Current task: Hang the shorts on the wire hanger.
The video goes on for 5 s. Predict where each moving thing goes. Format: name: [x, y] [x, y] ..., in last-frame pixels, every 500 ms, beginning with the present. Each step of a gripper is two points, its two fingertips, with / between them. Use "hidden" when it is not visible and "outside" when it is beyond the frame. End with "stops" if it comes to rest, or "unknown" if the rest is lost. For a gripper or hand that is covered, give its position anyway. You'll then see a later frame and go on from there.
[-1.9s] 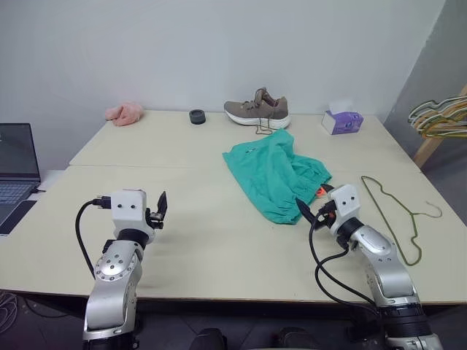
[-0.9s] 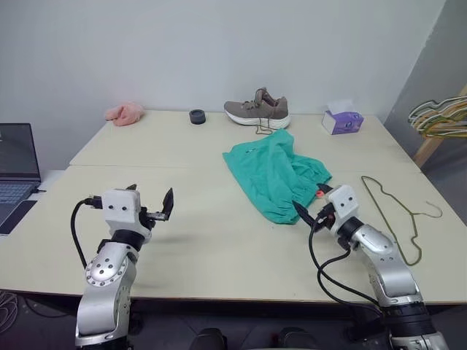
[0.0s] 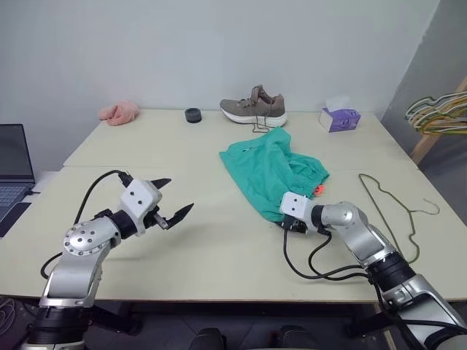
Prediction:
teal shorts: [275, 174] [273, 170] [262, 177] [256, 184] [259, 185] [263, 142] [261, 115] [267, 164] [260, 176] [259, 182] [257, 185]
olive green wire hanger: [398, 214] [397, 213] [393, 211] [390, 209] [384, 206] [380, 200] [379, 200] [376, 200] [379, 202] [378, 201] [372, 198]
left gripper: [171, 179]/[194, 203] [165, 172]/[187, 197] [205, 169]/[218, 194] [217, 180]/[223, 195] [208, 186]/[210, 192] [196, 103]/[196, 106] [163, 46]/[163, 50] [180, 223]/[180, 226] [191, 177]/[202, 197] [209, 170]/[221, 192] [224, 185]/[226, 192]
right gripper: [274, 222]/[279, 206] [279, 212]/[281, 209] [275, 212]/[277, 205] [272, 218]/[273, 210] [290, 190]/[291, 184] [296, 112]/[296, 107] [283, 89]/[284, 85] [287, 199]/[287, 195] [275, 200]/[275, 192] [270, 202]/[270, 193] [272, 205]/[271, 196]

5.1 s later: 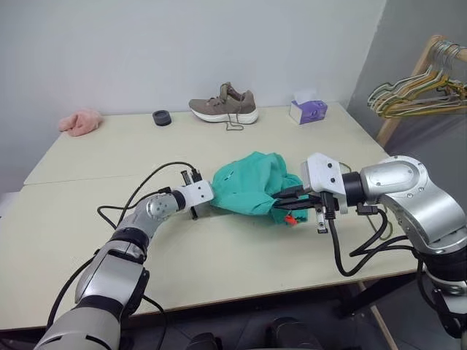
teal shorts: [257, 186] [254, 187] [259, 187] [260, 189] [262, 183] [252, 174] [237, 208] [234, 227] [238, 236] [236, 241] [226, 244]
olive green wire hanger: [371, 197] [366, 195] [373, 199] [367, 196] [365, 194] [367, 196] [372, 201] [375, 203] [376, 202] [372, 200] [359, 195]
left gripper: [226, 188]/[227, 192] [192, 174]/[194, 181] [223, 180]/[229, 206] [227, 174]/[231, 189] [200, 171]/[202, 176] [174, 186]/[175, 190] [161, 273]/[162, 277] [165, 294]/[166, 306] [189, 253]/[189, 284] [207, 199]/[210, 234] [239, 178]/[242, 212]
right gripper: [272, 206]/[271, 196] [276, 202]/[276, 192] [275, 203]/[275, 194] [276, 201]/[275, 191] [289, 163]/[288, 157] [286, 152]/[287, 147] [289, 221]/[290, 216] [298, 241]/[301, 233] [310, 207]/[321, 189] [339, 190]/[355, 173] [367, 203]/[379, 184]

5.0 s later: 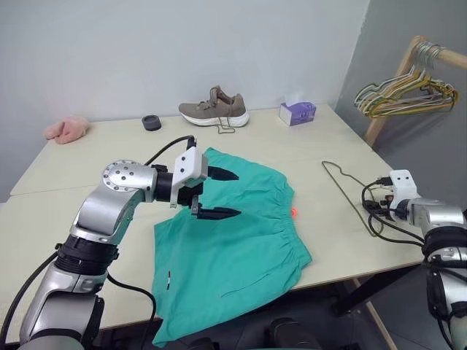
olive green wire hanger: [359, 195] [321, 184] [282, 174] [252, 169] [243, 169] [245, 178] [252, 194] [258, 198] [276, 205] [334, 221] [347, 228]
left gripper: [239, 178]/[242, 212] [227, 177]/[232, 206] [215, 176]/[222, 199] [210, 188]/[218, 207] [215, 200]/[218, 209] [214, 209]/[215, 212] [211, 212]/[212, 216] [214, 213]/[215, 216] [215, 198]/[218, 214] [198, 198]/[205, 212] [199, 201]/[205, 215]
right gripper: [367, 203]/[379, 184] [334, 185]/[341, 172] [301, 167]/[304, 160] [274, 157]/[274, 154] [265, 161]/[266, 153] [273, 184]/[276, 160] [287, 208]/[290, 181] [283, 213]/[284, 206] [297, 224]/[298, 221] [348, 257]/[348, 254] [350, 267]/[351, 265]

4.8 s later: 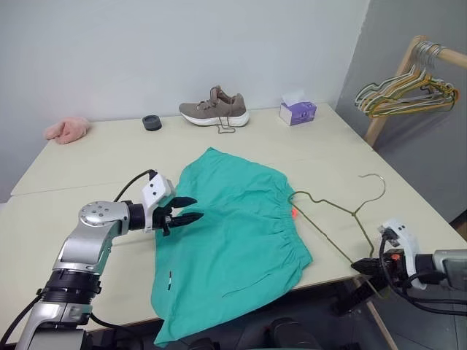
teal shorts: [228, 244] [228, 244] [228, 243] [227, 242] [225, 241] [222, 240] [218, 243] [215, 246] [215, 247] [213, 246] [211, 244]
olive green wire hanger: [345, 227] [349, 230] [340, 229] [316, 219] [297, 205] [283, 191] [266, 191] [257, 194] [254, 195] [253, 187] [252, 176]
left gripper: [198, 201]/[204, 214] [200, 202]/[206, 216] [199, 200]/[206, 214] [197, 194]/[204, 208] [193, 176]/[202, 194] [187, 150]/[201, 175] [202, 156]/[209, 186] [208, 176]/[212, 199] [211, 198]/[212, 204] [209, 199]/[210, 202] [207, 194]/[207, 197]
right gripper: [350, 267]/[351, 264] [350, 268]/[350, 266] [342, 269]/[342, 267] [321, 259]/[321, 257] [306, 242]/[306, 240] [298, 224]/[298, 222] [292, 215]/[292, 212] [287, 210]/[288, 207] [296, 218]/[297, 209] [292, 224]/[292, 216] [283, 229]/[284, 223]

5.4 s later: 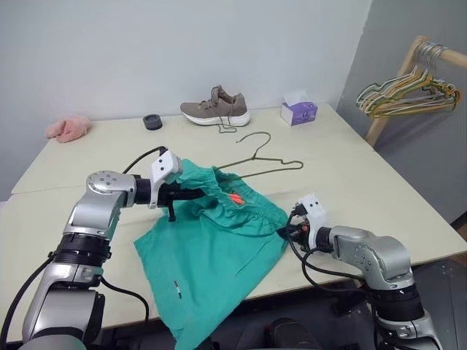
teal shorts: [210, 243] [228, 238] [237, 234] [237, 236] [236, 242] [235, 247] stops
olive green wire hanger: [251, 167] [247, 165] [251, 180] [256, 206] [251, 223] [245, 239] [244, 243] [244, 243] [243, 243] [244, 236] [245, 226]
left gripper: [204, 191]/[205, 194] [201, 191]/[202, 194] [191, 183]/[192, 186] [184, 178]/[185, 182] [183, 190]/[184, 194] [183, 202]/[183, 206] [183, 206]/[183, 209] [183, 207]/[184, 211] [183, 208]/[184, 212] stops
right gripper: [277, 233]/[277, 230] [293, 205]/[293, 202] [303, 199]/[304, 196] [304, 207]/[306, 201] [301, 222]/[304, 211] [297, 238]/[302, 220] [287, 244]/[289, 225] [279, 244]/[281, 226] [272, 244]/[272, 226] [269, 238]/[269, 223] [267, 228]/[267, 219]

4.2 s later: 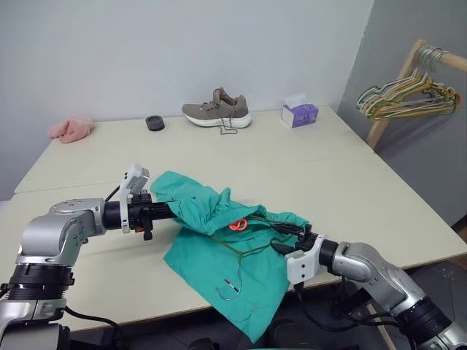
olive green wire hanger: [243, 243] [244, 232] [245, 222] [245, 215] [243, 214] [242, 214] [240, 205] [238, 183] [238, 169] [235, 170] [228, 179]
left gripper: [183, 209]/[184, 212] [185, 210]/[186, 213] [187, 211]/[188, 215] [183, 207]/[186, 220] [186, 208]/[193, 232] [197, 215]/[205, 232] [203, 218]/[208, 225] [202, 210]/[204, 213] [203, 202]/[204, 204] [198, 205]/[198, 208] [185, 213]/[185, 216]
right gripper: [270, 244]/[270, 226] [268, 234]/[268, 221] [266, 224]/[266, 217] [263, 217]/[264, 212] [262, 214]/[264, 209] [261, 212]/[262, 207] [270, 215]/[272, 203] [296, 225]/[300, 196] [271, 220]/[278, 195] [279, 204]/[281, 201] [288, 194]/[290, 191]

